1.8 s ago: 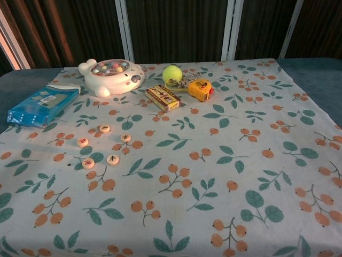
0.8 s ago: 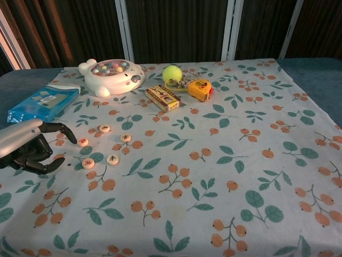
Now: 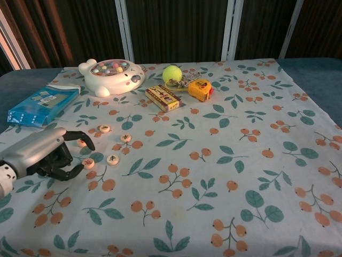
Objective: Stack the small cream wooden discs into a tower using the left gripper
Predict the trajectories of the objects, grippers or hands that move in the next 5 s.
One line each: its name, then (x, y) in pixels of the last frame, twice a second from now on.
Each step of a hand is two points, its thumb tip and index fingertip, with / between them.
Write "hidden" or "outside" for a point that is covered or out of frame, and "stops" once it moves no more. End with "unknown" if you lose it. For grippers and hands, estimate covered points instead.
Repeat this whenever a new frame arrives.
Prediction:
cream wooden disc with red character: (88, 163) (88, 163) (88, 162) (93, 154) (105, 151) (111, 156) stops
black and silver robot hand: (83, 166)/(94, 150) (85, 168)/(95, 155) (85, 167)/(93, 158) (90, 160)/(97, 149) (102, 157)/(108, 146) (108, 161)/(114, 151) (108, 161)/(116, 149) (88, 136)/(96, 123) (79, 140)/(86, 127) (80, 145)/(86, 135) (83, 146)/(89, 138)

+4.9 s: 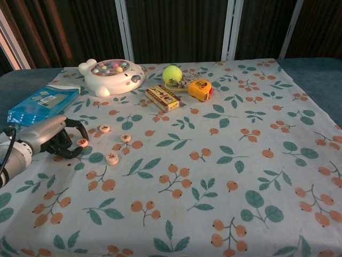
cream wooden disc with red character: (82, 142) (88, 136) (100, 143) (104, 148) (107, 152) (110, 153) stops
black and silver robot hand: (82, 148)/(88, 140) (87, 141)/(92, 132) (99, 149)/(106, 139) (103, 154)/(110, 144) (107, 157)/(113, 148) (109, 158)/(115, 148) (109, 158)/(117, 148) (103, 137)/(109, 126) (101, 125)/(106, 115) (104, 130)/(108, 121) (105, 133)/(109, 125)

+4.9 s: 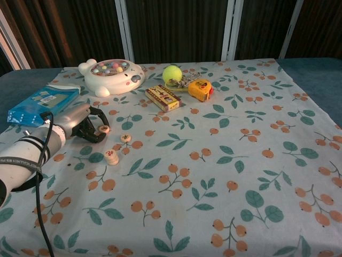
cream wooden disc with black character: (104, 129) (105, 123) (108, 128) (108, 143) (108, 150) (111, 151) stops
black and silver robot hand: (105, 134)/(108, 126) (106, 127)/(110, 119) (108, 134)/(114, 125) (109, 149)/(115, 140) (108, 156)/(115, 146) (110, 155)/(117, 146) (108, 135)/(115, 125) (111, 127)/(116, 118) (121, 131)/(125, 121) (128, 138)/(132, 129) (127, 142)/(131, 132)

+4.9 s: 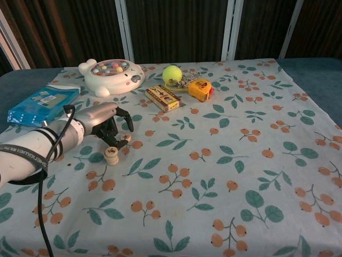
cream wooden disc with black character: (126, 138) (126, 138) (124, 125) (119, 131) (111, 161) (110, 163) (106, 157) (98, 142) (102, 146) (105, 147) (106, 147)
black and silver robot hand: (127, 141)/(132, 131) (126, 142)/(129, 134) (124, 130)/(128, 121) (118, 137)/(123, 127) (110, 169)/(116, 156) (110, 171)/(115, 158) (105, 164)/(111, 151) (97, 148)/(102, 137) (102, 152)/(106, 141) (104, 153)/(110, 142) (92, 141)/(101, 124)

